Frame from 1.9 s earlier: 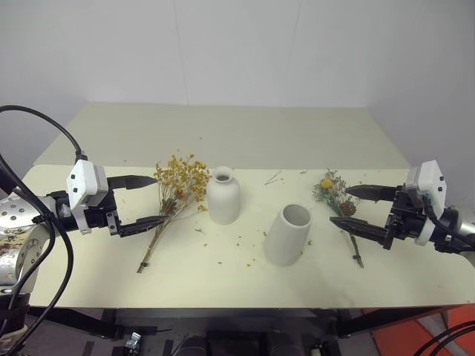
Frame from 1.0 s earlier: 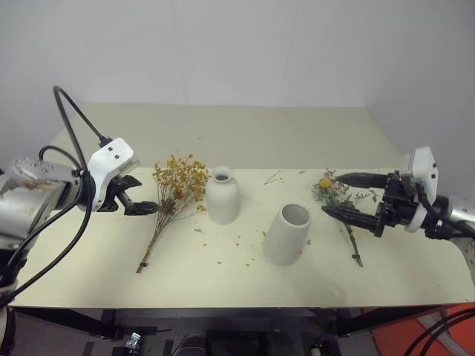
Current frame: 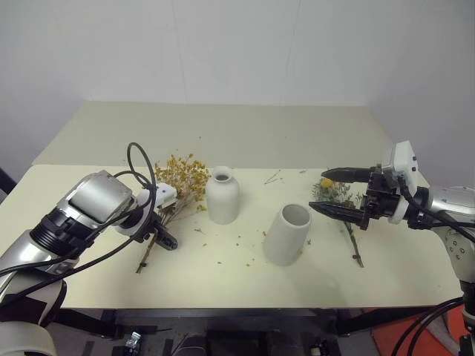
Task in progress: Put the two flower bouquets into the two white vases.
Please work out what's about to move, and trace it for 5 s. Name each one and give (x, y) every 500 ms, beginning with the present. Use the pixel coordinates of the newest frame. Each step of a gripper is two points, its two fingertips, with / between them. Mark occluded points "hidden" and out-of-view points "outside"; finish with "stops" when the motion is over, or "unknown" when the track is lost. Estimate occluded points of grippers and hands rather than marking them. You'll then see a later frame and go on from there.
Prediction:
yellow flower bouquet: (176, 200) (180, 199) (180, 191) (161, 71) (202, 33) (219, 50) (213, 61) (211, 77) (214, 98) (221, 129) (218, 136)
left gripper: (157, 220)/(176, 247) (160, 221)/(171, 235) (161, 216)/(165, 220) (160, 131)/(161, 133) (213, 83)/(214, 85) (231, 111)/(231, 113) (230, 125)/(231, 128) (230, 139)/(232, 143) (227, 149)/(233, 155) (207, 157)/(222, 176) (206, 174)/(220, 203)
right gripper: (321, 174)/(309, 203) (321, 175)/(309, 205) (321, 176)/(310, 205) (312, 163)/(299, 194) (298, 164)/(287, 193) (298, 163)/(285, 193) (297, 165)/(284, 194) (296, 166)/(284, 195) (296, 165)/(284, 195) (300, 165)/(286, 194) (312, 168)/(297, 196)

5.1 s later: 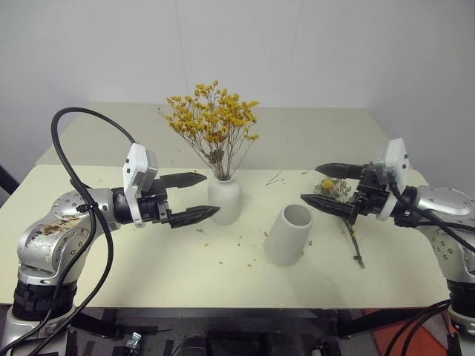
green bouquet with yellow ball flower: (340, 207) (340, 207) (340, 207) (337, 205) (343, 183) (354, 148) (374, 78) (344, 86) (307, 110) (302, 141) (297, 171)
left gripper: (207, 177)/(220, 208) (252, 178)/(257, 214) (265, 193)/(268, 225) (267, 192)/(270, 222) (266, 189)/(271, 220) (263, 185)/(269, 217) (266, 184)/(269, 218) (266, 185)/(269, 220) (266, 185)/(268, 221) (266, 185)/(268, 221) (260, 184)/(263, 219)
right gripper: (315, 168)/(300, 196) (361, 166)/(333, 182) (368, 196)/(340, 210) (358, 209)/(337, 224) (352, 202)/(343, 208) (353, 177)/(350, 179) (345, 124)/(343, 127) (314, 147)/(312, 150) (294, 171)/(292, 174) (293, 187)/(290, 190) (309, 189)/(300, 203)

